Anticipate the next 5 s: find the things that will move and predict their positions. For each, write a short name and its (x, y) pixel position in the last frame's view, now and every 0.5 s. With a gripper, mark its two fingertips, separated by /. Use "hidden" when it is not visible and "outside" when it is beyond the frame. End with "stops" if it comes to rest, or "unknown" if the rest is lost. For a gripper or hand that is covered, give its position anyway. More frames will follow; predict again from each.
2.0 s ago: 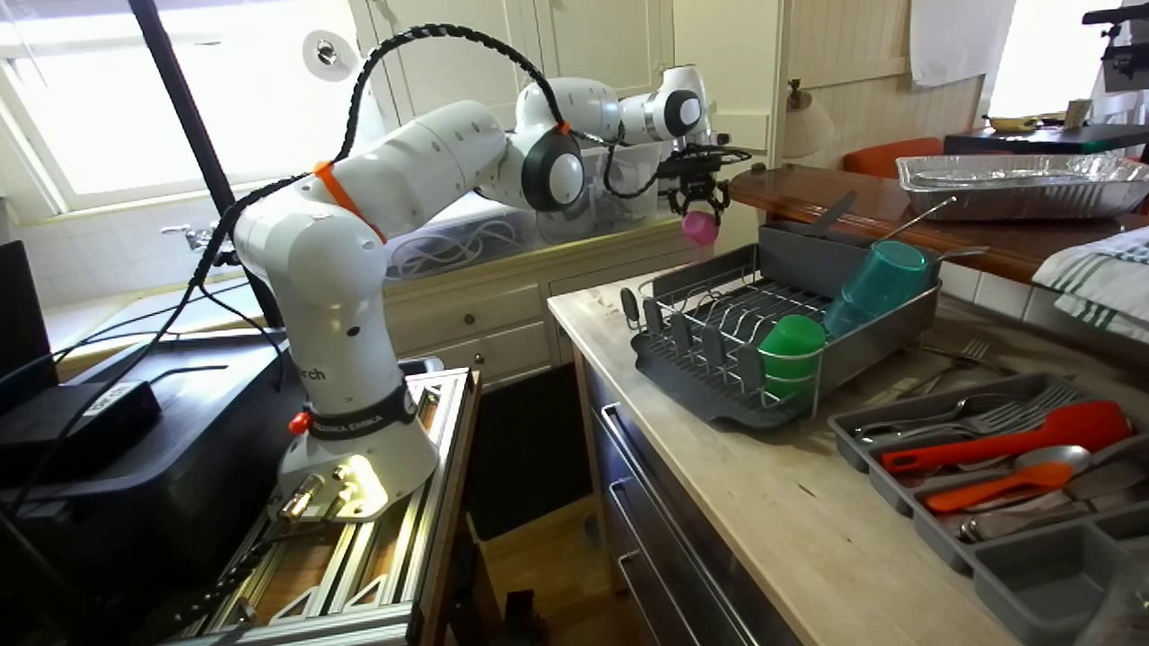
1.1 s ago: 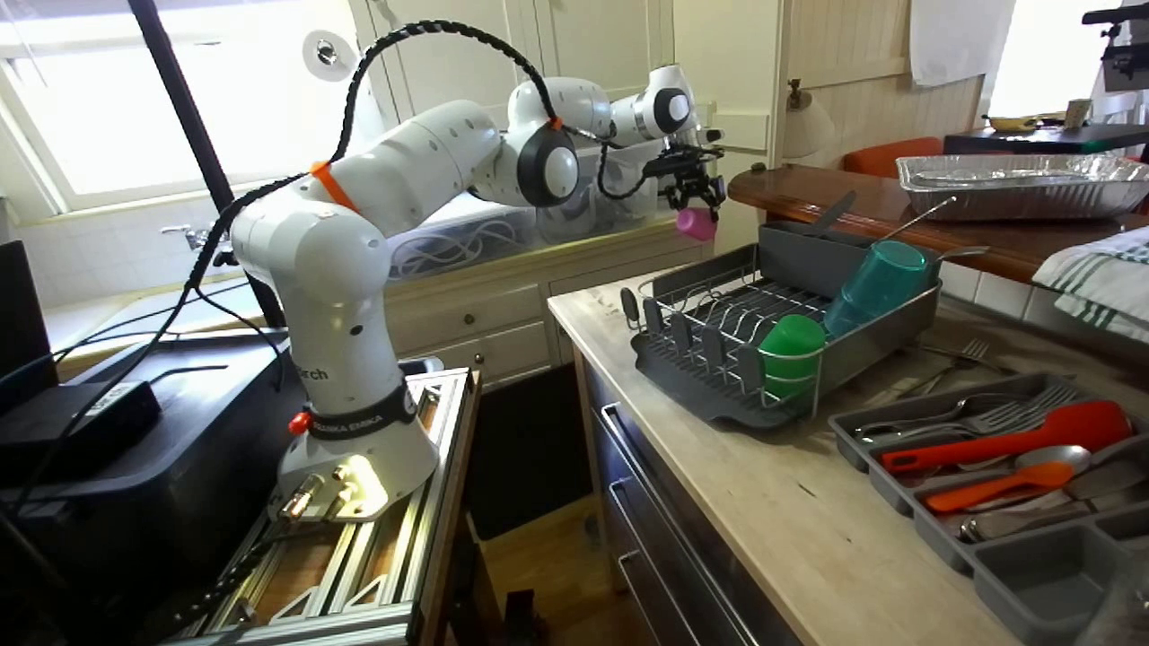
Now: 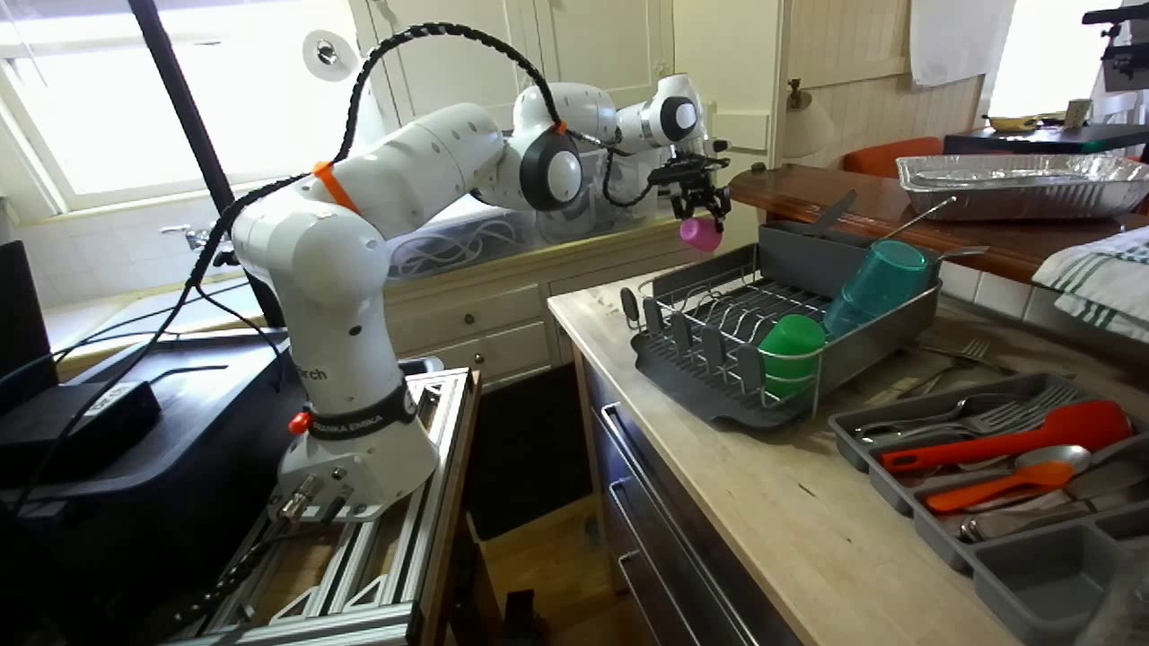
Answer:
pink plastic cup: (700, 233) (711, 237) (721, 242) (728, 252) (735, 262) (739, 267) stops
gripper: (720, 231)/(695, 234) (737, 229)/(713, 233) (745, 243)/(723, 243) (754, 250)/(734, 250) (761, 252)/(734, 254) (759, 243)/(734, 245) (757, 220)/(729, 228) (759, 216)/(727, 226) (785, 245)/(748, 253) (776, 247)/(741, 250) (775, 249)/(743, 251)

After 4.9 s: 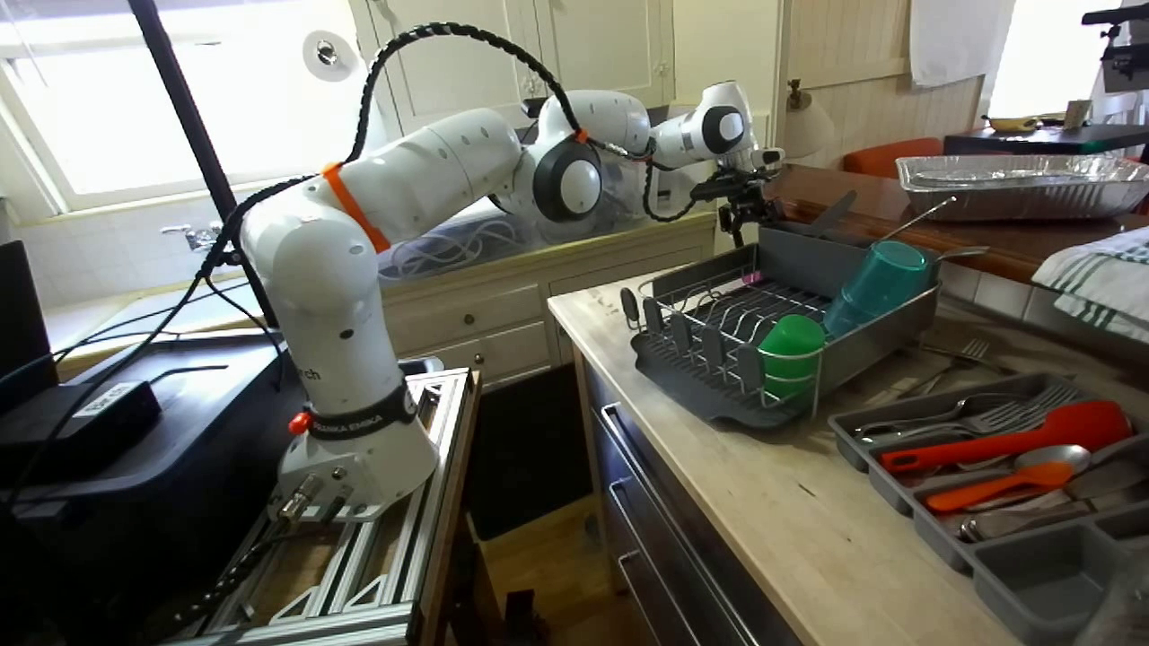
pink plastic cup: (745, 273) (745, 273) (743, 273) (743, 247) (743, 222) (752, 200) (768, 179) (787, 159) (789, 156) (786, 178) (786, 179)
gripper: (775, 246)/(742, 248) (776, 254)/(744, 255) (774, 256)/(748, 258) (770, 242)/(745, 243) (762, 214)/(740, 210) (771, 198)/(753, 192) (786, 179)/(769, 174) (810, 151)/(788, 150) (809, 148)/(785, 149) (804, 171)/(780, 173) (807, 173)/(776, 177)

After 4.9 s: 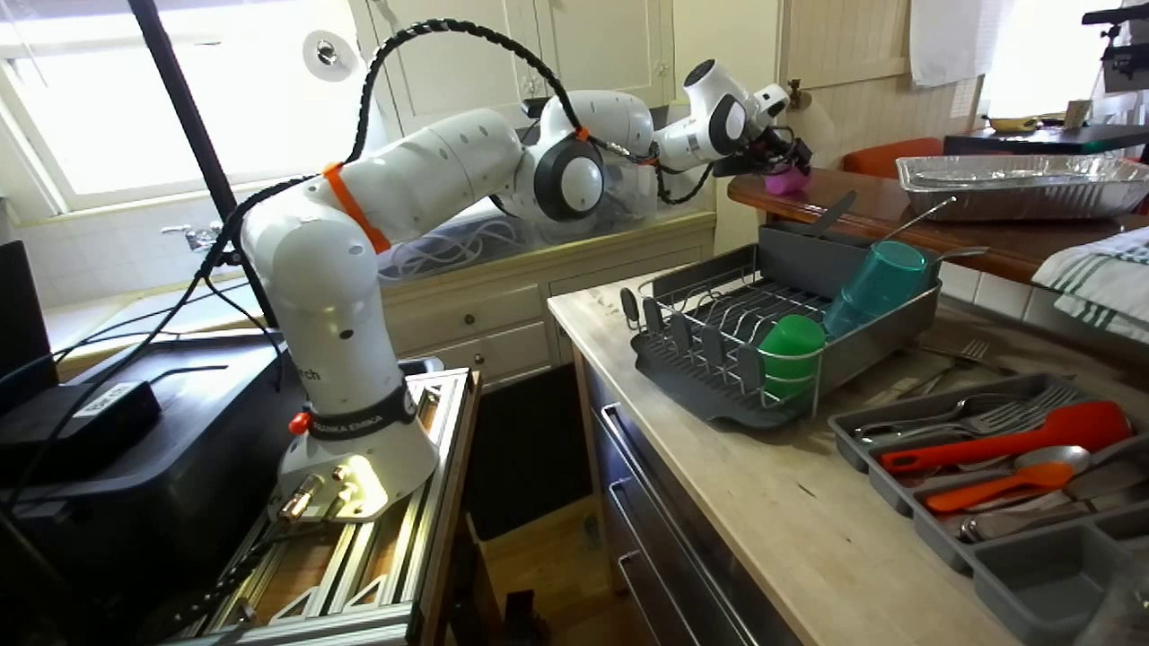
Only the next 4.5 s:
pink plastic cup: (786, 179) (786, 179) (789, 177) (791, 176) (788, 176) (772, 187) (740, 221) (724, 239) hidden hidden
gripper: (806, 171)/(778, 175) (809, 176)/(774, 183) (811, 168)/(775, 178) (813, 128)/(776, 141) (813, 113)/(776, 121) (812, 113)/(777, 119) (791, 141)/(756, 144) (765, 194)/(732, 195) (761, 197)/(749, 198) (790, 154)/(776, 157)

